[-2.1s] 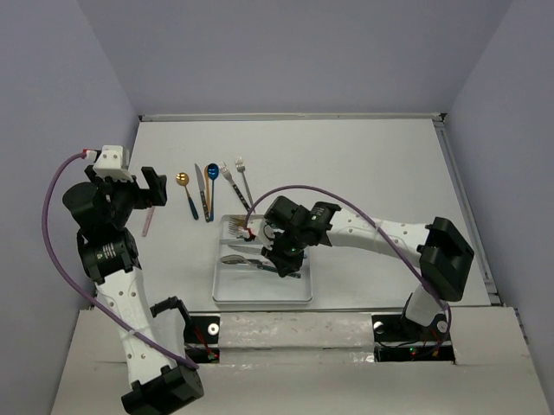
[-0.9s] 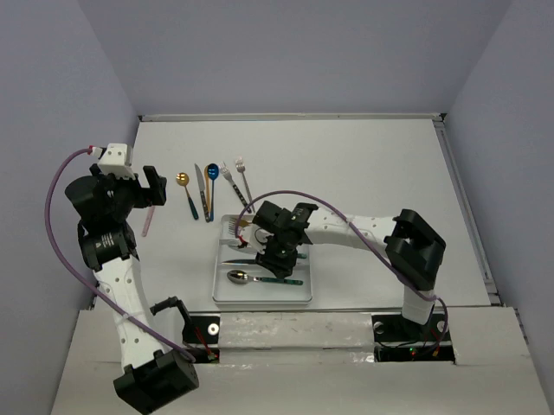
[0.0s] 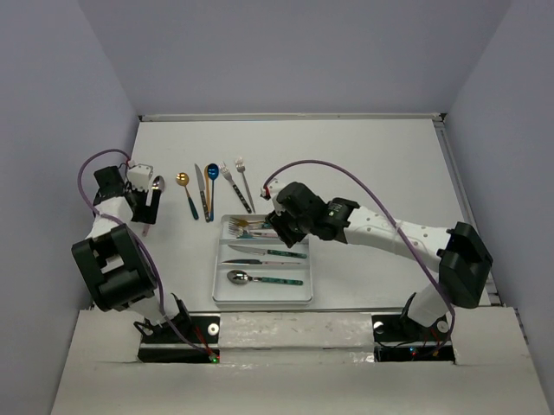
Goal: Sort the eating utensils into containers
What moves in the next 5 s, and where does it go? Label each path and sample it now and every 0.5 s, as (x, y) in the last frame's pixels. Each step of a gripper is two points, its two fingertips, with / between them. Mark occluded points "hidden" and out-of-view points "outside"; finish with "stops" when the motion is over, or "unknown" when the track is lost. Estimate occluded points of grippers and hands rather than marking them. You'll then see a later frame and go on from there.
silver spoon with pink handle: (152, 205) (152, 205) (152, 201) (143, 152) (153, 142) (156, 144) (156, 148) (188, 187) (228, 235) (263, 278) (268, 290)
robot's left gripper: (125, 211)/(152, 216) (138, 210)/(158, 214) (152, 207)/(152, 207) (146, 164)/(146, 164) (158, 153)/(158, 153) (164, 159)/(164, 159) (164, 160)/(164, 160) (150, 163)/(180, 164) (127, 168)/(160, 162) (127, 170)/(160, 164) (131, 172)/(163, 167)
robot's right gripper: (279, 238)/(289, 228) (272, 236)/(283, 227) (271, 227)/(283, 219) (253, 212)/(265, 203) (179, 184)/(192, 168) (164, 187)/(174, 174) (163, 176)/(164, 176) (194, 178)/(194, 178) (263, 250)/(263, 249) (285, 285)/(285, 285) (286, 290)/(287, 284)

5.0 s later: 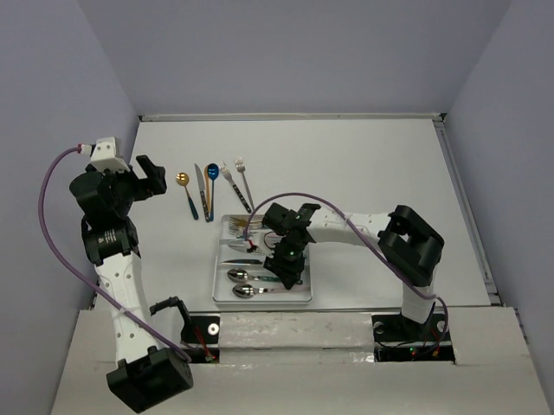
gold spoon with dark green handle: (188, 195) (188, 195) (188, 195) (188, 195) (185, 195) (170, 196) (165, 180) (168, 164) (171, 166) (174, 171) (186, 185)
robot's left gripper: (131, 172)/(163, 167) (148, 189)/(175, 188) (171, 195)/(194, 197) (176, 192)/(196, 193) (182, 194)/(191, 194) (175, 194)/(175, 194) (155, 157)/(155, 157) (168, 161)/(168, 161) (169, 162)/(169, 162) (169, 163)/(169, 163) (150, 169)/(182, 169)
robot's right gripper: (286, 290)/(287, 284) (279, 271)/(280, 264) (278, 256)/(280, 248) (277, 247)/(280, 239) (278, 249)/(281, 240) (278, 249)/(281, 240) (238, 219)/(248, 205) (175, 188)/(193, 169) (169, 189)/(184, 175) (170, 182)/(171, 181) (191, 200)/(193, 198)

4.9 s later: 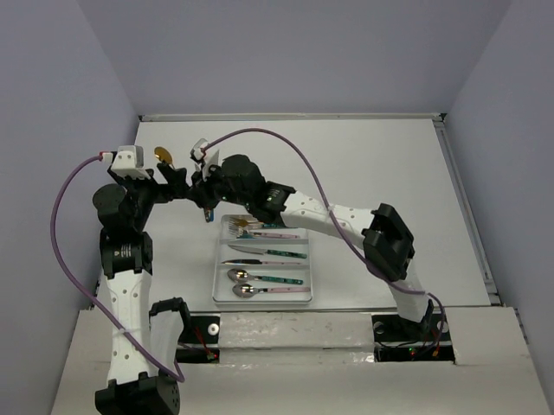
gold spoon with dark green handle: (177, 176) (248, 247) (268, 277) stops
all-silver fork: hidden (246, 184) (246, 184) (246, 184) (246, 184) (246, 184) (249, 184) (262, 178) (274, 150) (263, 219) (264, 230)
robot's left gripper: (152, 168)/(184, 167) (143, 175)/(177, 175) (141, 176)/(175, 176) (144, 181)/(177, 181) (140, 184)/(173, 184) (139, 184)/(172, 184) (138, 183)/(172, 184) (137, 184)/(171, 184) (138, 185)/(171, 186) stops
robot's right gripper: (184, 196)/(186, 194) (264, 259)/(265, 256) (284, 290)/(285, 287) (274, 274)/(277, 260) (226, 149)/(241, 140) (241, 186)/(253, 178) (243, 186)/(250, 182) (258, 179)/(258, 179) (277, 150)/(277, 150) (262, 218)/(262, 218) (258, 222)/(260, 208)

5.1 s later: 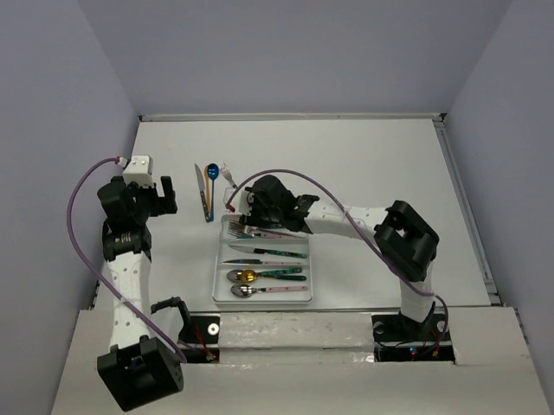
fork with black patterned handle: (235, 187) (235, 187) (235, 187) (240, 185) (258, 177) (260, 172) (260, 221) (262, 223) stops
robot's left gripper: (142, 191)/(173, 191) (143, 191)/(174, 191) (143, 188)/(174, 190) (142, 187)/(174, 189) (142, 187)/(174, 189) (148, 190)/(178, 192) (148, 190)/(179, 193) (166, 187)/(194, 191) (188, 193)/(208, 197) (194, 194)/(209, 196) (195, 193)/(204, 194)
robot's right gripper: (253, 218)/(256, 202) (210, 168)/(222, 155) (230, 193)/(239, 186) (240, 189)/(240, 189) (266, 171)/(267, 171) (258, 194)/(258, 192) (265, 220)/(265, 219) (267, 222)/(269, 212) (263, 208)/(268, 198) (266, 213)/(271, 204) (268, 214)/(273, 205)

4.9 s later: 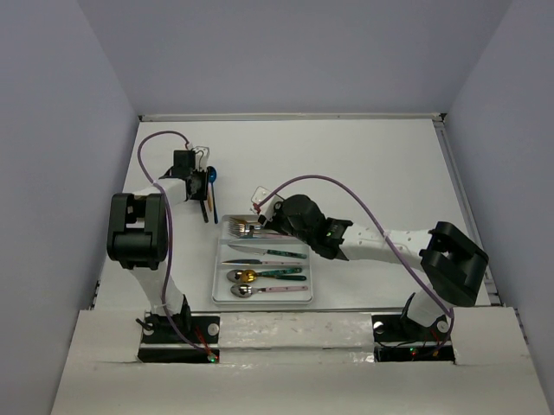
steel knife with dark handle: (201, 194) (178, 193) (169, 165) (172, 146) (178, 157) (181, 163) (218, 194) (255, 224) (267, 244) stops
robot's left gripper: (196, 193)/(205, 194) (181, 194)/(181, 194) (171, 168)/(171, 168) (173, 154)/(173, 154) (179, 162)/(179, 162) (177, 163)/(177, 163) (171, 167)/(199, 171) (159, 170)/(189, 169) (153, 172)/(184, 170) (154, 174)/(184, 171) (160, 164)/(185, 163)
robot's right gripper: (267, 214)/(272, 205) (268, 215)/(273, 206) (255, 216)/(265, 199) (187, 186)/(202, 163) (171, 190)/(182, 177) (174, 177)/(174, 177) (206, 188)/(206, 188) (271, 230)/(271, 230) (281, 247)/(281, 246) (285, 248)/(286, 237) (266, 230)/(272, 217)

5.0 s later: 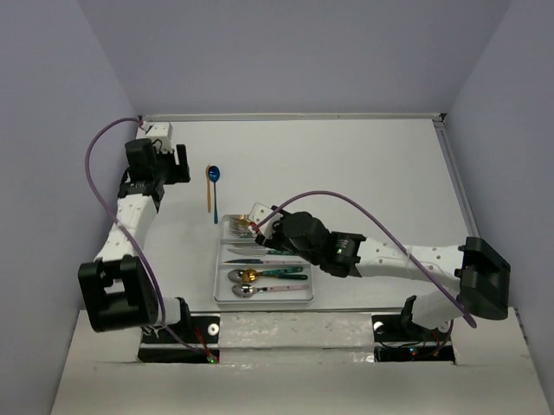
orange plastic knife: (209, 188) (209, 188) (209, 188) (208, 188) (205, 189) (197, 192) (186, 186) (180, 162) (184, 160) (191, 164) (205, 173)
robot's left gripper: (165, 167)/(189, 168) (190, 175)/(202, 176) (203, 179)/(215, 181) (206, 186)/(215, 187) (206, 186)/(209, 186) (199, 192)/(199, 192) (188, 187)/(188, 187) (177, 155)/(177, 155) (185, 160)/(185, 160) (191, 164)/(191, 164) (170, 169)/(200, 172)
robot's right gripper: (264, 229)/(271, 216) (265, 233)/(273, 220) (266, 233)/(275, 220) (267, 234)/(275, 221) (267, 233)/(276, 220) (268, 231)/(277, 218) (266, 232)/(277, 217) (210, 200)/(228, 180) (184, 193)/(197, 178) (180, 185)/(185, 180) (207, 191)/(207, 191)

